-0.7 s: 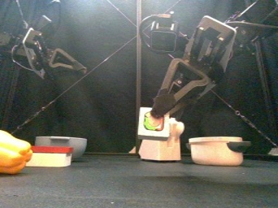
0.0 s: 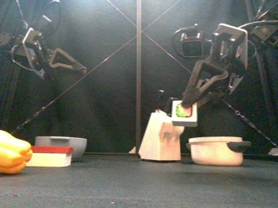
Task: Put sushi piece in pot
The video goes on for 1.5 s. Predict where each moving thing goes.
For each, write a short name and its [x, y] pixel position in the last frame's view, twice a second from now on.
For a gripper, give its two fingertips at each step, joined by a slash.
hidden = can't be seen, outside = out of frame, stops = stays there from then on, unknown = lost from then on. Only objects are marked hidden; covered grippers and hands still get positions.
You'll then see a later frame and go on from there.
toy sushi piece: [185, 113] [218, 119] hidden hidden
right gripper: [185, 106]/[191, 111] [216, 114]/[223, 115] [217, 118]/[227, 121] [218, 122]/[231, 125]

